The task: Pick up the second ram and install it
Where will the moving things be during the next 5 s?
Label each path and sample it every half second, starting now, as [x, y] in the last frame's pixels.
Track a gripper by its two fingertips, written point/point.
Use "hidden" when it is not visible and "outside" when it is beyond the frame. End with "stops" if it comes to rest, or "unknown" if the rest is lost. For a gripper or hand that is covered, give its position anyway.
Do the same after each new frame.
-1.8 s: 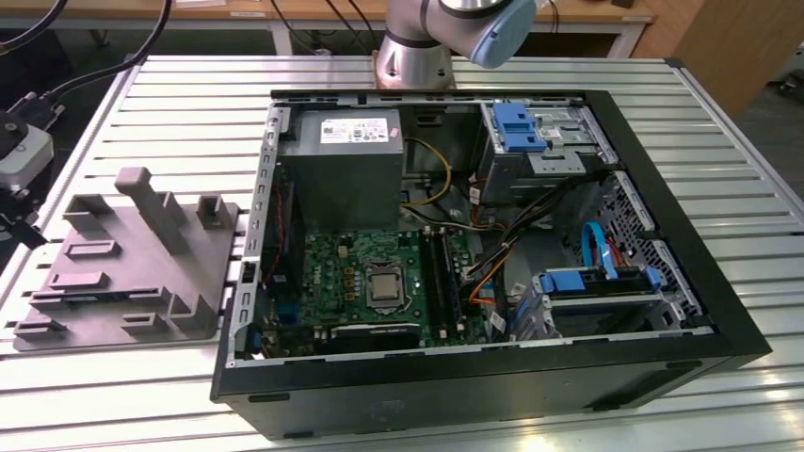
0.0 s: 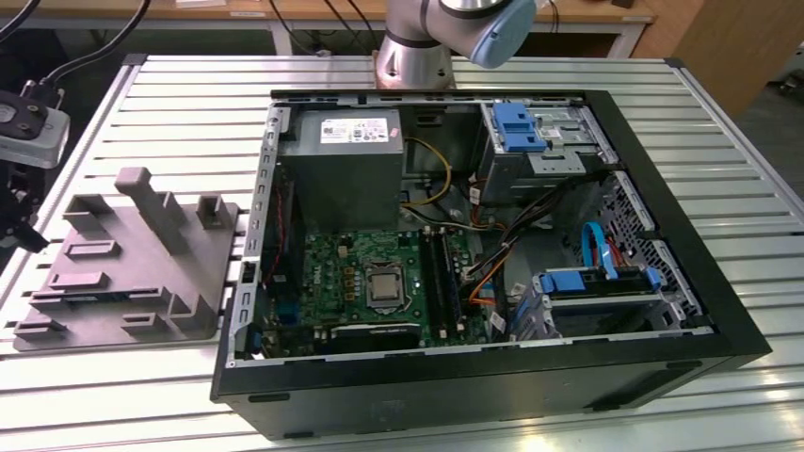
gripper: [47, 259]/[47, 260] [48, 261]/[48, 262] [50, 264]/[50, 265] [52, 267]/[52, 267] [55, 268]/[55, 268] [56, 269]/[56, 269] [60, 272]/[60, 272] [65, 275]/[65, 276] [69, 277]/[69, 277] [74, 279]/[74, 279] [78, 282]/[78, 283]

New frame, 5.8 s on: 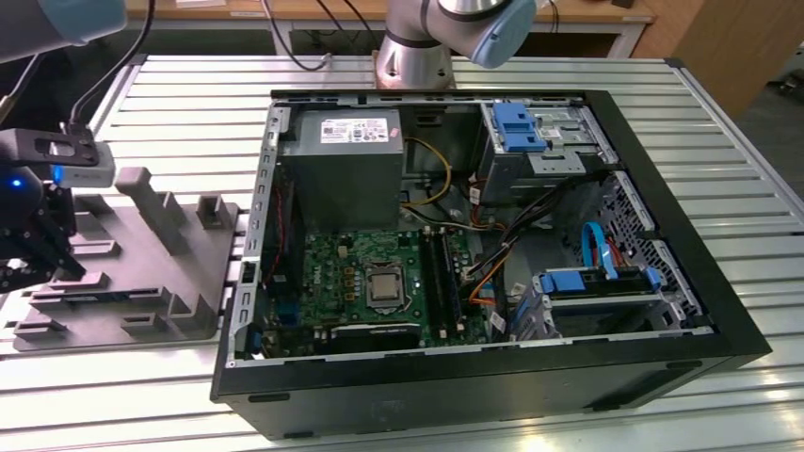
gripper: [84, 287]/[84, 288] [86, 290]/[86, 290] [88, 291]/[88, 291] [88, 292]/[88, 292] [89, 293]/[89, 293] [91, 295]/[91, 295] [92, 296]/[92, 296] [92, 297]/[92, 297] [93, 297]/[92, 298] [95, 290]/[89, 305] [98, 288]/[90, 309]

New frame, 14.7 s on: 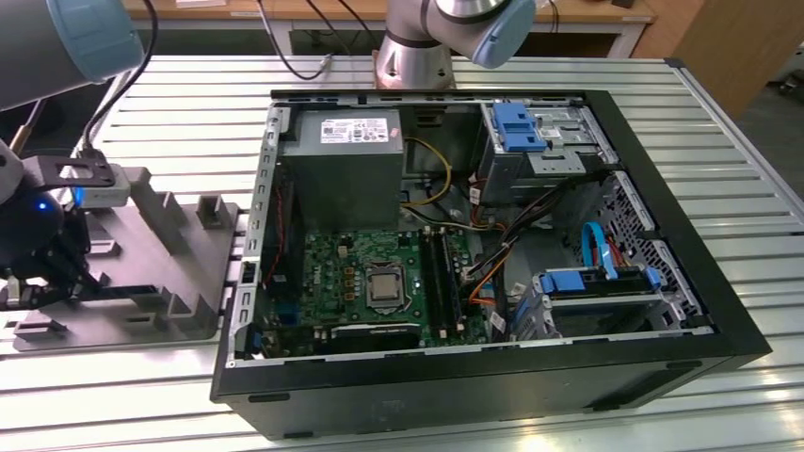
RAM stick: [94, 294] [91, 292] [89, 289] [86, 287] [83, 285] [80, 282] [77, 279] [73, 276] [69, 271] [64, 267] [58, 262]
gripper: [100, 301]/[99, 302] [96, 298]/[96, 299] [92, 295]/[91, 296] [88, 292]/[88, 293] [88, 292]/[88, 293] [87, 291]/[87, 292] [84, 289]/[84, 290] [80, 285]/[79, 286] [75, 281]/[74, 282] [68, 276]/[68, 277] [63, 271]/[62, 273]

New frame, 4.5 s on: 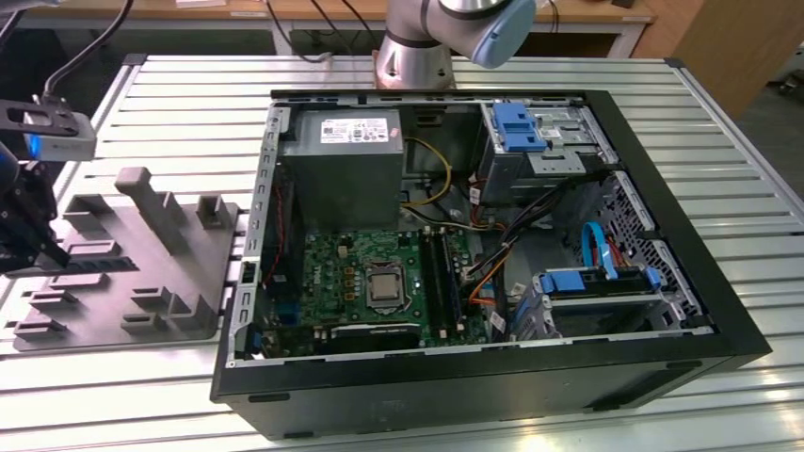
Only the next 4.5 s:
RAM stick: [64, 267] [58, 262] [51, 257] [45, 251] [38, 245] [31, 239] [24, 232] [18, 227] [12, 221] [6, 216]
gripper: [68, 276]/[68, 277] [63, 271]/[62, 273] [57, 267]/[56, 268] [49, 261]/[49, 262] [42, 255]/[41, 256] [34, 248]/[33, 250] [27, 243]/[27, 245] [24, 241]/[23, 242] [18, 236]/[17, 237] [7, 227]/[6, 228]

